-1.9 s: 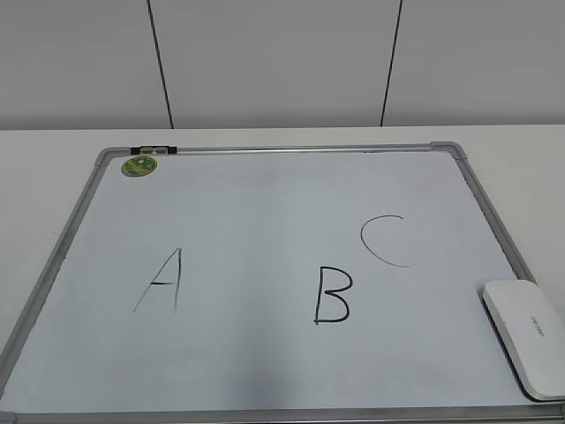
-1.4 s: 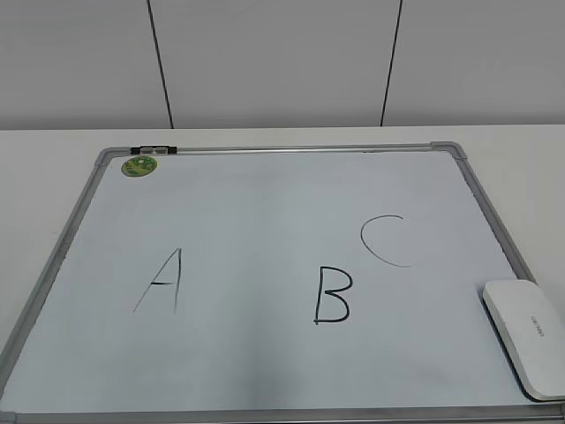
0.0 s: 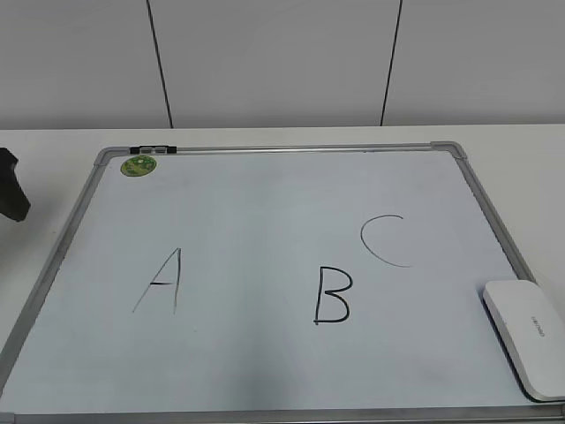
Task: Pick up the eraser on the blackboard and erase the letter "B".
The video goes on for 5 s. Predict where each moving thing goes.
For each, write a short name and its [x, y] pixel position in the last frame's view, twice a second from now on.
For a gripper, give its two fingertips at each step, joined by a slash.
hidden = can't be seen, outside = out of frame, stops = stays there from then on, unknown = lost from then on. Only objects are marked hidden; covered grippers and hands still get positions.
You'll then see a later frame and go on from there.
white board eraser: [531, 339] [531, 339] [531, 339] [531, 339] [531, 339] [531, 339] [531, 339] [531, 339] [531, 339] [530, 330] [527, 297]
left gripper: [20, 220]/[0, 223] [53, 234]/[13, 237] [63, 244]/[31, 246] [66, 247]/[36, 249] [67, 247]/[50, 248] stops
right gripper: outside outside outside outside outside outside outside outside [539, 324]/[563, 316] [506, 328]/[563, 315] [500, 305]/[563, 288]

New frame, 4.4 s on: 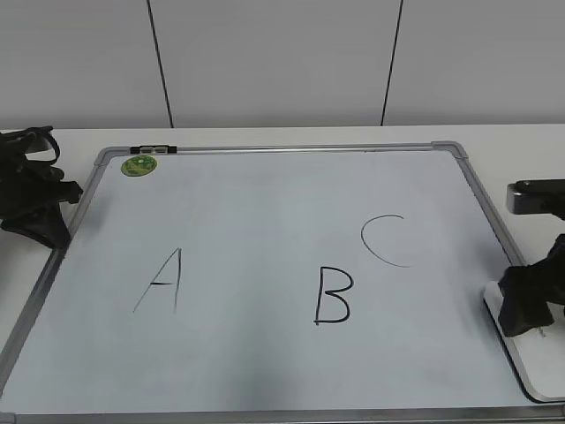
white board eraser: [531, 339] [528, 306] [497, 270] [391, 246] [354, 289] [324, 300] [294, 311] [298, 301] [318, 282] [343, 261] [316, 275]
right gripper: [508, 335]/[563, 322] [502, 311]/[563, 296] [468, 284]/[534, 264] [365, 262]/[422, 233] [334, 306]/[381, 271] [305, 321]/[352, 282] [277, 337]/[323, 293] [281, 326]/[326, 283] [300, 302]/[345, 263] [324, 278]/[369, 245] [299, 295]/[345, 258]

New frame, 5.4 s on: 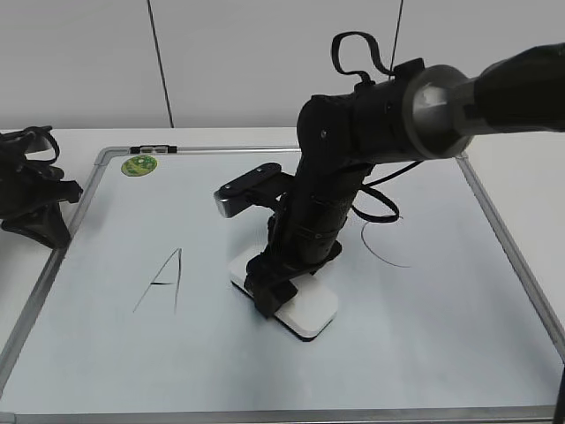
white board eraser: [283, 292] [316, 247] [427, 197] [474, 207] [498, 220] [490, 230] stops
left gripper: [65, 246]/[55, 248] [65, 246]/[55, 248] [65, 246]/[55, 248] [65, 246]/[55, 248] [65, 246]/[55, 248] [65, 246]/[55, 248] [66, 246]/[55, 248] [65, 222]/[47, 224] [61, 166]/[28, 169] outside outside
right gripper: [267, 315]/[313, 276] [299, 271]/[344, 230] [403, 211]/[459, 184] [447, 215]/[508, 200] [470, 224]/[532, 218] [462, 235]/[521, 230] [463, 208]/[521, 205] [480, 152]/[537, 150] [503, 126]/[556, 124] [547, 55]/[563, 53] outside

